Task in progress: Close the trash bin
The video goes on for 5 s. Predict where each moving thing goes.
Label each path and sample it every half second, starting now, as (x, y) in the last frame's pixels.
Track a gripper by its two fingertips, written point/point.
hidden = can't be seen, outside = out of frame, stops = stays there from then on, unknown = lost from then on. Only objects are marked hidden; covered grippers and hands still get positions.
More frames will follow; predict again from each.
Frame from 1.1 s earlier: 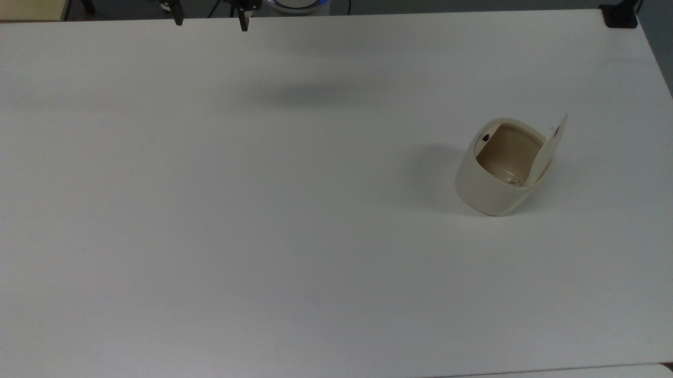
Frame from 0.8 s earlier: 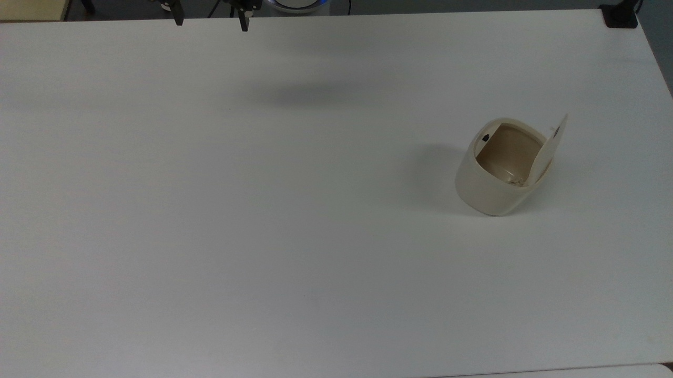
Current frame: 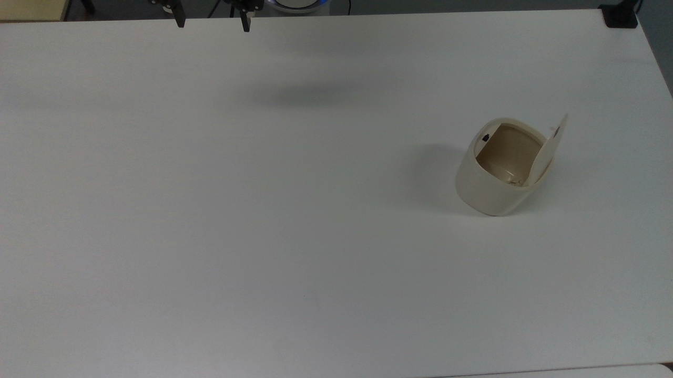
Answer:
beige trash bin lid: (547, 152) (547, 152) (547, 152) (547, 152) (547, 152) (547, 152) (547, 152) (547, 152) (546, 152) (544, 150) (529, 148)
gripper: (186, 20)/(245, 25) (187, 20)/(246, 25) (195, 25)/(254, 30) (217, 40)/(273, 39) (285, 62)/(332, 48) (364, 95)/(381, 87) (448, 102)/(455, 98) (536, 131)/(539, 129) (559, 139)/(560, 139) (557, 143)/(557, 143) (525, 127)/(525, 127)

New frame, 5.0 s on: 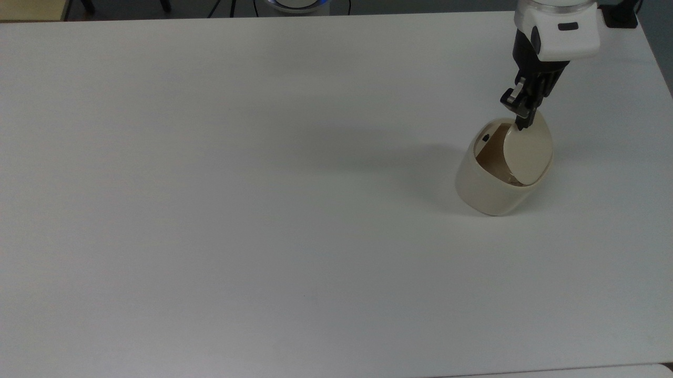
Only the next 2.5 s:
beige trash bin lid: (529, 148) (517, 151) stops
gripper: (524, 127)/(525, 127) (498, 144)/(498, 144) (492, 149)/(492, 149) (490, 137)/(491, 137) (367, 82)/(390, 74) (226, 50)/(284, 47)

